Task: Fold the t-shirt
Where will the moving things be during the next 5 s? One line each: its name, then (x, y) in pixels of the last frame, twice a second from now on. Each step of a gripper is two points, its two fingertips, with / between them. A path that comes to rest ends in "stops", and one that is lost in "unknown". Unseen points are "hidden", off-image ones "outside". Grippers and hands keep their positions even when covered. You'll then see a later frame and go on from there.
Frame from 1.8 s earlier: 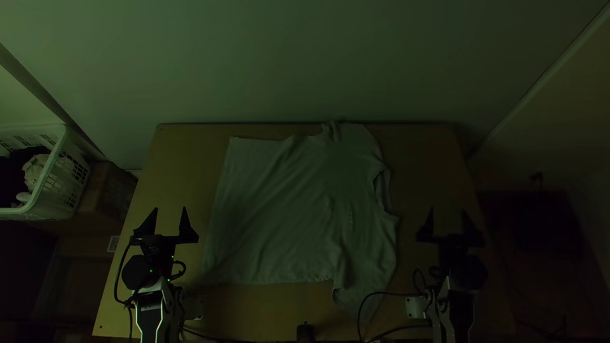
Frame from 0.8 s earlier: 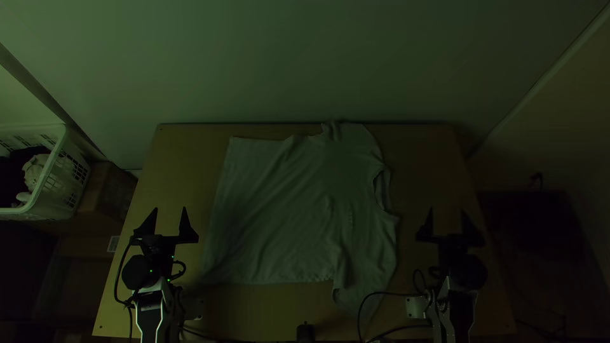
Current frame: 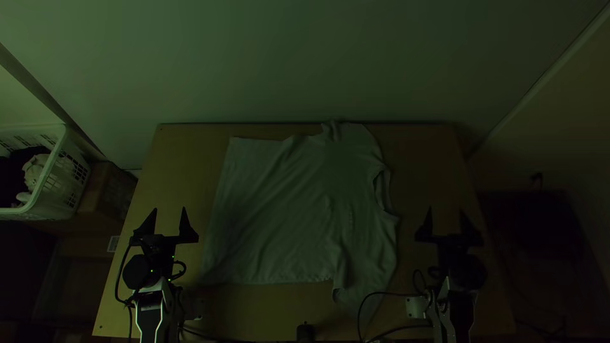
robot's left gripper: (157, 209)/(188, 208) (154, 199)/(186, 199) (141, 153)/(176, 153) (146, 112)/(180, 113) (183, 109)/(211, 111) (200, 116)/(224, 117) (213, 129)/(236, 130) (214, 137)/(237, 138) (218, 139)/(240, 141) stops
robot's right gripper: (428, 206)/(460, 208) (437, 192)/(472, 194) (443, 153)/(479, 154) (423, 117)/(458, 114) (401, 105)/(430, 104) (388, 110)/(414, 111) (382, 114)/(406, 116) (380, 114)/(404, 116) (380, 115)/(403, 118) (377, 116)/(399, 119) (364, 130)/(386, 132)

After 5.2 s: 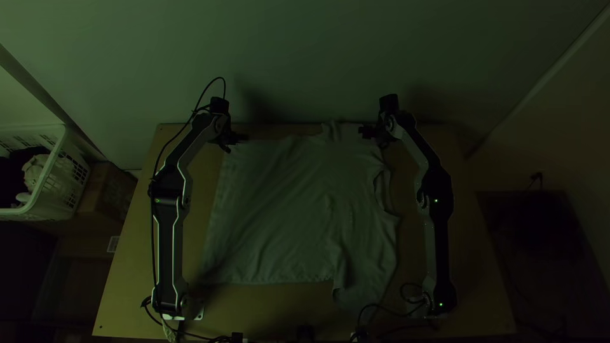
light grey t-shirt: (306, 212) (306, 212) (305, 209) (304, 208) (304, 208) (304, 212) (304, 219) (304, 222) stops
robot's left gripper: (219, 140)/(241, 142) (219, 140)/(241, 142) (216, 131)/(238, 132) (222, 130)/(226, 130) (213, 126)/(233, 125) (217, 138)/(217, 138) (203, 152)/(223, 151) (211, 169)/(211, 169) (198, 181)/(222, 181) (189, 184)/(215, 186) (182, 215)/(208, 221)
robot's right gripper: (363, 133)/(384, 136) (359, 135)/(380, 137) (362, 127)/(383, 130) (364, 129)/(385, 131) (369, 127)/(391, 130) (370, 141)/(393, 142) (371, 158)/(395, 159) (373, 181)/(397, 180) (377, 193)/(402, 192) (396, 191)/(425, 192) (399, 222)/(429, 223)

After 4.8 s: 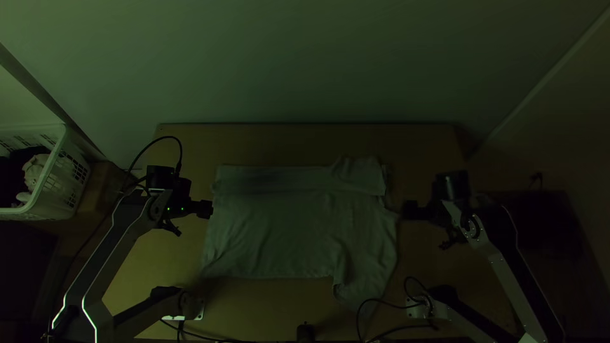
light grey t-shirt: (304, 225) (304, 225) (304, 225) (304, 225) (304, 225) (304, 225) (304, 225) (305, 225) (306, 220) (306, 212) (305, 202)
robot's left gripper: (184, 202)/(211, 207) (181, 240)/(207, 249) (184, 254)/(208, 269) (186, 259)/(208, 275) (186, 262)/(207, 279) (192, 261)/(212, 278) (192, 260)/(212, 277) (192, 259)/(212, 277) (192, 248)/(215, 261) (191, 226)/(214, 238) (193, 201)/(217, 210)
robot's right gripper: (403, 206)/(433, 208) (393, 236)/(423, 237) (385, 249)/(415, 249) (380, 251)/(409, 250) (379, 255)/(407, 255) (379, 263)/(407, 261) (374, 280)/(401, 275) (368, 285)/(393, 276) (369, 268)/(395, 261) (375, 240)/(402, 235) (376, 210)/(402, 207)

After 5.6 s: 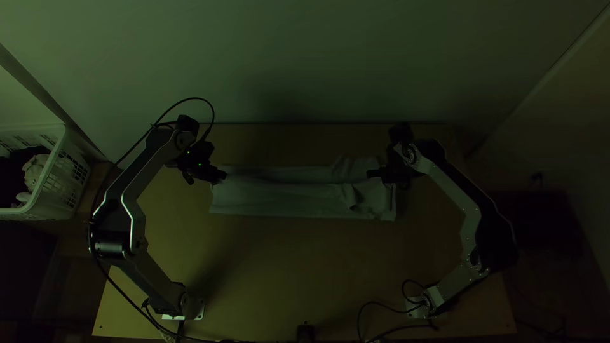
light grey t-shirt: (304, 191) (304, 190) (303, 189) (303, 189) (303, 189) (304, 189) (306, 188) (296, 188) (267, 187) (238, 187) (245, 186)
robot's left gripper: (203, 178)/(225, 185) (204, 170)/(226, 174) (208, 163)/(229, 163) (207, 174)/(222, 168) (204, 187)/(218, 181) (225, 186)/(239, 182) (233, 184)/(248, 181) (243, 184)/(261, 184) (220, 184)/(239, 181) (162, 170)/(184, 165) (175, 160)/(200, 158)
robot's right gripper: (371, 181)/(396, 179) (367, 167)/(391, 166) (381, 145)/(406, 147) (395, 125)/(417, 133) (406, 115)/(429, 124) (409, 112)/(434, 121) (411, 115)/(435, 124) (413, 118)/(438, 128) (416, 128)/(440, 138) (421, 132)/(445, 143) (426, 136)/(449, 148)

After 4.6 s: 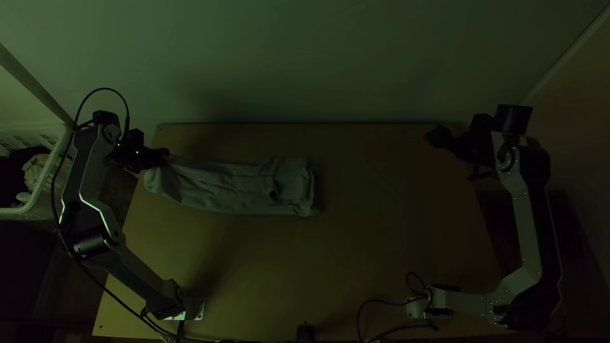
light grey t-shirt: (233, 187) (248, 186) (264, 187) (271, 188) stops
robot's left gripper: (154, 167)/(178, 162) (187, 158)/(212, 157) (237, 164)/(262, 167) (275, 170)/(300, 173) (296, 175)/(320, 177) (244, 134)/(269, 132) (168, 124)/(196, 120) (129, 177)/(163, 174) (120, 211)/(158, 207) (143, 213)/(173, 207) (149, 217)/(179, 212)
robot's right gripper: (422, 133)/(445, 144) (429, 137)/(452, 149) (430, 148)/(454, 160) (429, 158)/(452, 169) (427, 158)/(450, 169) (435, 141)/(461, 149) (472, 134)/(508, 139) (477, 175)/(522, 177) (464, 199)/(507, 202) (439, 201)/(474, 204) (442, 207)/(473, 214)

